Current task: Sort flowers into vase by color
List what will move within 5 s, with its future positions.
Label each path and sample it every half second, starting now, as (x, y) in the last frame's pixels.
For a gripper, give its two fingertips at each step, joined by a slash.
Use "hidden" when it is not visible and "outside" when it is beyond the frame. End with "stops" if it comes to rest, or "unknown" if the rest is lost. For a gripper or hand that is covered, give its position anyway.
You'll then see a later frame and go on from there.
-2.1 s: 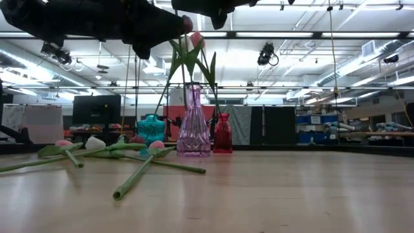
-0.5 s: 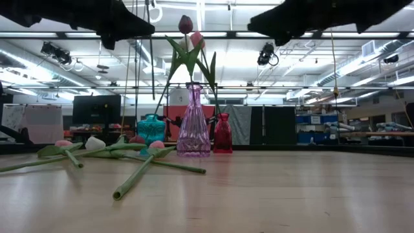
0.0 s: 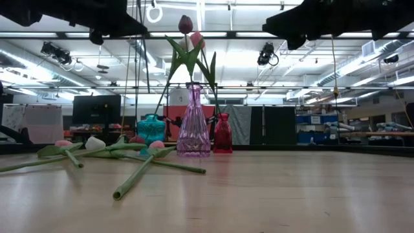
white tulip: (141, 17) (150, 31) (158, 52) (160, 71) (156, 71) (152, 70) (155, 68) stops
pink tulip: (65, 151) (65, 151) (65, 151) (65, 151) (65, 151) (65, 151) (65, 151) (65, 151) (65, 151) (64, 151) (72, 117)
dark purple tulip: (91, 153) (91, 153) (91, 153) (91, 153) (91, 153) (91, 153) (91, 153) (91, 153) (91, 152) (93, 149) (127, 151)
white tulip: (129, 156) (129, 156) (129, 156) (129, 156) (129, 156) (129, 156) (129, 156) (129, 156) (132, 156) (144, 159) (152, 160)
robot's left gripper: (146, 31)/(146, 31) (154, 50)/(154, 50) (159, 71)/(160, 71) (159, 89)/(160, 89) (149, 89)/(157, 88) (130, 90)/(138, 87) (83, 135)/(93, 126) (46, 144)/(66, 140) (45, 159)/(69, 155) (46, 161)/(48, 161) (37, 124)/(38, 124)

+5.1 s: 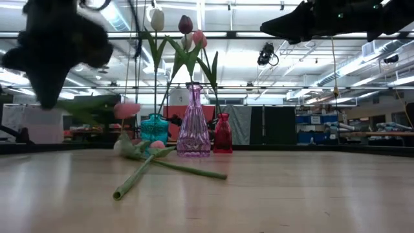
pink tulip: (74, 109) (124, 66) (178, 24) (221, 18) (246, 23) (250, 28) (248, 31) (230, 50) (224, 58) (226, 56) (226, 63)
robot's left gripper: (48, 106)/(49, 106) (126, 55)/(126, 55) (193, 8)/(194, 8) (236, 2)/(237, 2) (249, 2)/(249, 1) (249, 10)/(252, 7) (218, 10)/(223, 5) (171, 31)/(172, 26) (151, 32)/(150, 25) stops
robot's right gripper: (262, 27)/(261, 30) (263, 33)/(261, 35) (266, 26)/(262, 31) (251, 18)/(247, 23) (246, 14)/(243, 19) (243, 23)/(243, 23) (241, 32)/(241, 32) (220, 47)/(220, 47) (219, 62)/(219, 62) (221, 53)/(222, 53) (219, 64)/(220, 64)

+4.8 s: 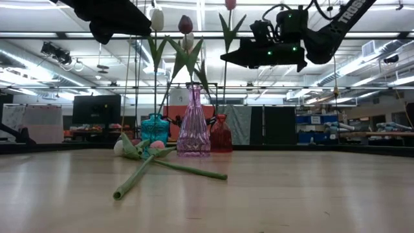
pink tulip: (227, 54) (224, 79) (228, 80) stops
robot's left gripper: (150, 32)/(150, 25) (148, 35)/(148, 27) (140, 83)/(145, 73) (102, 128)/(110, 122) (32, 126)/(44, 119) outside outside outside outside stops
robot's right gripper: (221, 57)/(222, 57) (219, 90)/(220, 90) (234, 88)/(238, 89) (259, 80)/(263, 82) (260, 73)/(263, 75) (257, 60)/(260, 64) (256, 55)/(259, 58) (256, 51)/(259, 54) stops

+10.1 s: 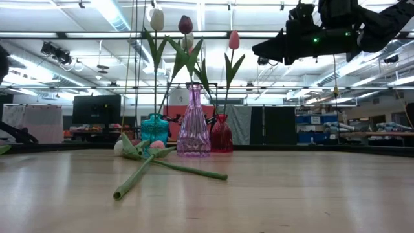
dark purple tulip: (2, 150) (1, 149) (51, 108) (100, 67) (150, 26) (211, 5) (224, 5) (221, 5) (200, 7) (189, 22) (193, 49)
robot's left gripper: outside outside outside (18, 62)/(18, 62) (154, 27)/(154, 27) outside outside (228, 1)/(228, 1) outside (188, 14)/(188, 14) (195, 49)/(195, 49)
robot's right gripper: (252, 49)/(254, 52) (252, 49)/(254, 52) (252, 49)/(254, 52) (253, 49)/(254, 52) (253, 55)/(254, 59) (254, 62)/(255, 65) stops

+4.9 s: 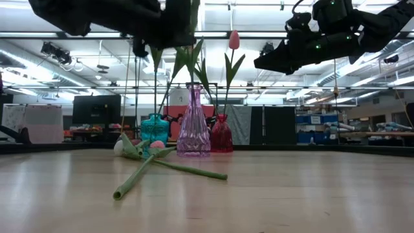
white tulip: (156, 68) (156, 68) (156, 68) (156, 68) (156, 68) (157, 68) (160, 70) (167, 72) (176, 74) stops
dark purple tulip: (192, 47) (195, 59) (200, 68) (205, 69) stops
dark purple tulip: (137, 153) (137, 153) (137, 153) (137, 153) (137, 153) (137, 154) (130, 155) (124, 152) (121, 126) (143, 81) (191, 52)
pink tulip: (147, 162) (147, 162) (147, 162) (147, 162) (147, 162) (145, 162) (134, 163) (127, 164) stops
white tulip: (154, 161) (154, 161) (154, 161) (154, 161) (154, 161) (153, 160) (151, 157) (145, 157) (140, 158) stops
teal glass vase: (154, 135) (154, 135) (154, 135) (154, 135) (154, 135) (155, 135) (160, 134) (167, 134) (172, 134) stops
white tulip: (169, 83) (169, 83) (169, 83) (169, 83) (169, 83) (171, 83) (176, 84) (183, 86) (188, 87) stops
robot's left gripper: (193, 42)/(193, 42) (197, 68)/(197, 68) (188, 60)/(197, 56) (158, 98)/(168, 89) (133, 134)/(147, 124) (136, 146)/(152, 135) (135, 157)/(145, 151) (138, 148)/(139, 148) (134, 136)/(134, 135) (144, 61)/(144, 60) (207, 42)/(207, 42)
robot's right gripper: (254, 63)/(255, 66) (254, 63)/(255, 66) (254, 63)/(255, 66) (254, 63)/(255, 66) (254, 63)/(255, 66) (254, 61)/(255, 65) (254, 61)/(255, 64) (254, 61)/(255, 65) (254, 62)/(255, 65) (256, 64)/(255, 68) (260, 55)/(255, 61)

